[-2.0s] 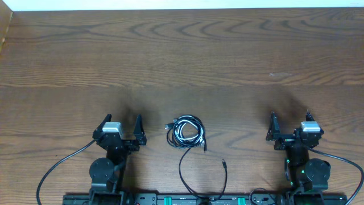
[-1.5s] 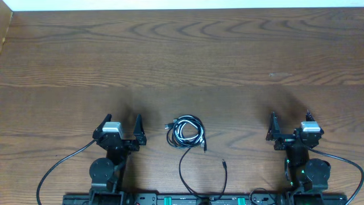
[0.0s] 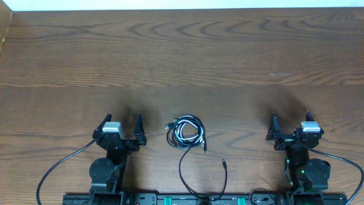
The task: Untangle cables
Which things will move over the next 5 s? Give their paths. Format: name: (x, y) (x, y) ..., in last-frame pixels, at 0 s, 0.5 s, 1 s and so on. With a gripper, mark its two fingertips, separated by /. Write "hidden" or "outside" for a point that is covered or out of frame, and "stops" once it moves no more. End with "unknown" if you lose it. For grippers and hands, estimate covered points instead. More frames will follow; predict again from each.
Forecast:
robot's left gripper: (111, 115)/(140, 116) (111, 115)/(140, 116) (111, 115)/(140, 116) (111, 115)/(140, 116) (113, 116)/(140, 117) (117, 119)/(144, 120) (117, 116)/(144, 116) (117, 115)/(144, 115) (116, 116)/(143, 115) (117, 116)/(144, 115) (125, 114)/(151, 115)

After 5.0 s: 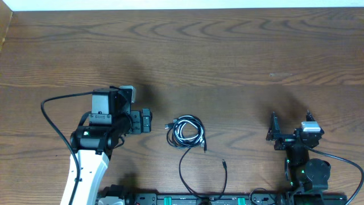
robot's left gripper: (125, 114)/(151, 115) (126, 111)/(152, 113) (126, 110)/(153, 112) (126, 110)/(153, 112) (140, 111)/(165, 120) (147, 117)/(170, 126) (163, 116)/(185, 130) (166, 125)/(186, 139) (169, 124)/(186, 135) (170, 120)/(186, 132) (173, 117)/(188, 129)

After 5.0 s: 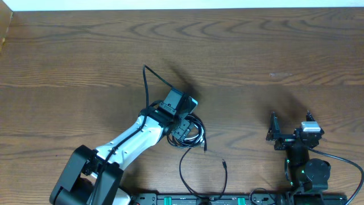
black cable: (191, 143) (191, 143) (194, 138) (198, 127) (203, 107) (209, 95) (217, 109) (221, 107) (225, 109) (226, 108) (229, 113)
white cable: (188, 130) (188, 130) (190, 124) (193, 112) (197, 92) (202, 81) (215, 94) (221, 92) (226, 94) (226, 95) (228, 103)
robot's left gripper: (173, 117)/(188, 129) (174, 121)/(185, 131) (181, 123)/(182, 124) (187, 99)/(188, 100) (186, 83)/(187, 84) (191, 73)/(193, 74) (207, 85)/(211, 91) (210, 84)/(211, 85) (217, 88)/(218, 89) (218, 86)/(219, 88) (225, 91)/(226, 92)
robot's right gripper: (273, 114)/(305, 114) (273, 114)/(305, 114) (273, 114)/(305, 114) (273, 114)/(305, 114) (273, 114)/(305, 114) (272, 112)/(303, 111) (266, 112)/(298, 103) (248, 92)/(270, 76) (240, 91)/(251, 82) (232, 90)/(242, 82) (231, 88)/(243, 82)

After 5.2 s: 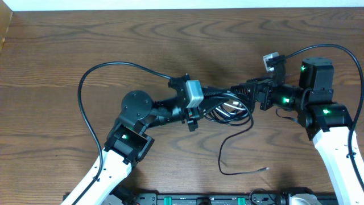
black cable: (230, 116) (234, 119) (223, 115) (217, 105) (212, 92) (208, 80) (208, 83) (208, 85) (208, 87) (210, 86) (211, 86)
white cable: (229, 106) (236, 112) (228, 108) (219, 98) (211, 86) (203, 75) (203, 78) (203, 81) (204, 84) (206, 82) (207, 82)
robot's left gripper: (229, 96)/(229, 97) (229, 102)/(230, 104) (219, 94)/(219, 96) (207, 83)/(208, 85) (198, 70)/(199, 71) (190, 62)/(190, 62) (188, 67)/(189, 67) (188, 68)/(189, 68) (193, 72)/(193, 72) stops
robot's right gripper: (232, 89)/(246, 83) (241, 92)/(261, 91) (239, 89)/(258, 87) (234, 90)/(246, 84) (234, 90)/(246, 84) (234, 95)/(246, 88) (233, 95)/(246, 86) (232, 94)/(241, 83) (232, 94)/(240, 82) (232, 94)/(242, 83) (232, 97)/(243, 84)

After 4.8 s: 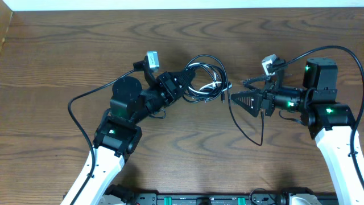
black cable: (212, 86) (211, 86) (211, 86) (212, 87) (221, 95) (224, 98) (224, 97) (224, 95) (224, 94) (233, 104) (234, 107)
white cable: (208, 81) (207, 82) (206, 82) (209, 85) (219, 91) (223, 91) (225, 88) (227, 86) (229, 84) (237, 83) (237, 80)
robot's left gripper: (193, 73)/(194, 72) (194, 74)/(194, 73) (196, 75)/(196, 75) (197, 73)/(198, 73) (208, 77)/(209, 78) (216, 82)/(216, 83) (216, 82)/(217, 83) (213, 86)/(214, 87) (198, 85)/(199, 85) (189, 77)/(206, 91) (195, 79)/(210, 96)
robot's right gripper: (232, 96)/(243, 84) (232, 96)/(243, 83) (236, 90)/(245, 82) (243, 80)/(248, 85) (238, 80)/(240, 87) (238, 84)/(238, 84) (238, 83)/(238, 83) (245, 80)/(245, 80) (248, 82)/(248, 82) stops

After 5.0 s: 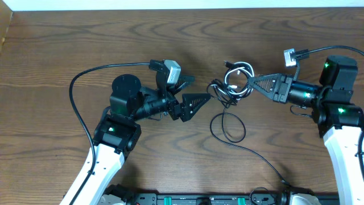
white cable: (237, 80) (232, 83) stops
robot's left gripper: (195, 79)/(210, 96) (197, 81)/(211, 96) (209, 89)/(219, 109) (208, 94)/(216, 110) (203, 85)/(214, 102) (205, 88)/(211, 97) (200, 89)/(201, 90) (164, 89)/(168, 89) (190, 88)/(198, 94) (202, 94)/(209, 103) (206, 87)/(212, 95)

